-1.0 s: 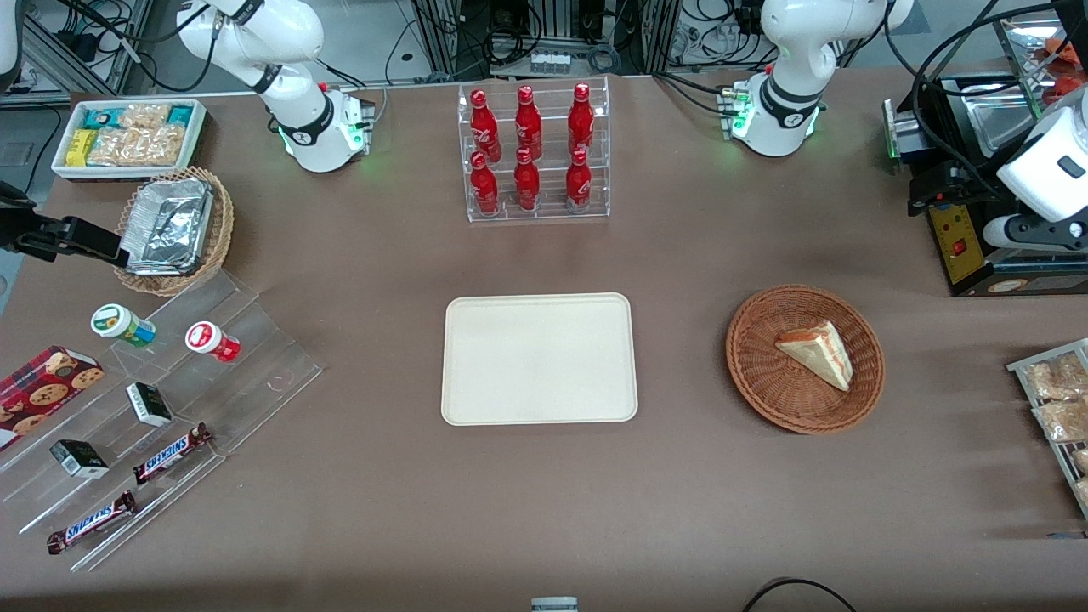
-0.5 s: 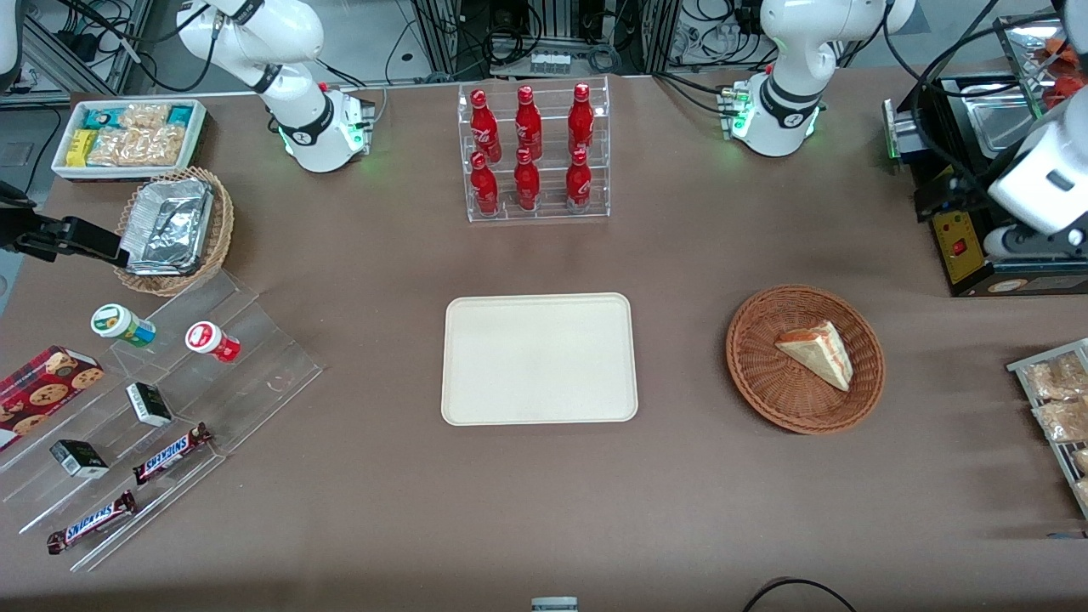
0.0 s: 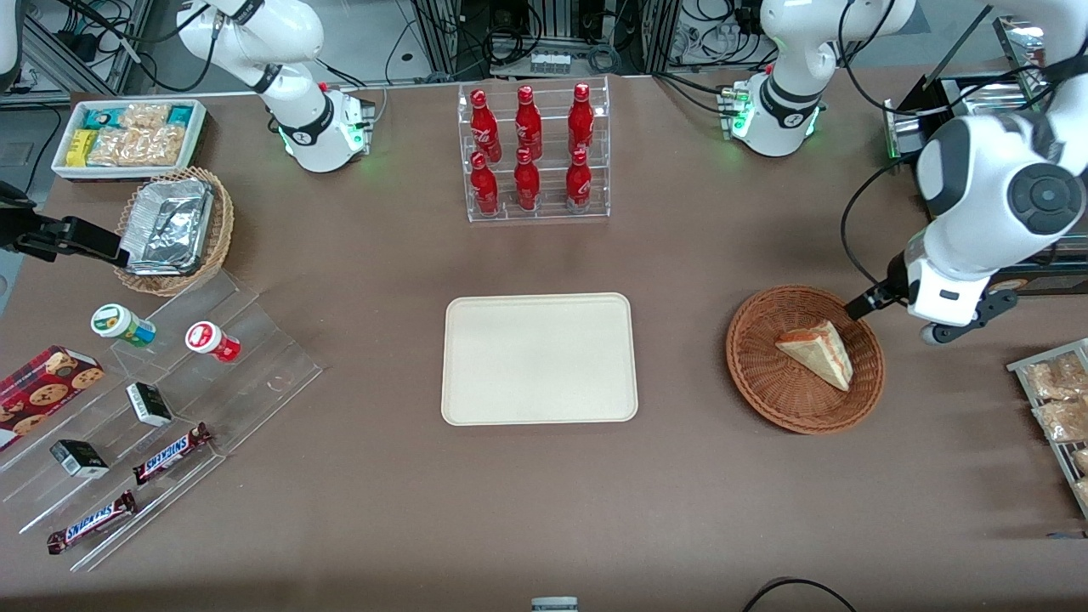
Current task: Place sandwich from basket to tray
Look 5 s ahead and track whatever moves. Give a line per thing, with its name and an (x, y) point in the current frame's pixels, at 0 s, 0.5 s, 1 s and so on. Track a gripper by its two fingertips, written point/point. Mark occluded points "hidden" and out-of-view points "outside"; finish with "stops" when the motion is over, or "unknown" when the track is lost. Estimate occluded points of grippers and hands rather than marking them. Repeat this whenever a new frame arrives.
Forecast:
triangular sandwich: (819, 354) (819, 354) (807, 349) (754, 330) (702, 312) (648, 313) (593, 328) (538, 343) (529, 345) stops
right gripper: (927, 338)/(937, 325) (870, 352)/(883, 335) (813, 356)/(829, 338) (752, 331)/(771, 318) (692, 306)/(713, 297) (635, 305)/(657, 300) (581, 321)/(603, 319) (526, 337)/(548, 337) (519, 323)/(547, 321) (611, 294)/(641, 289) (700, 280)/(729, 274)

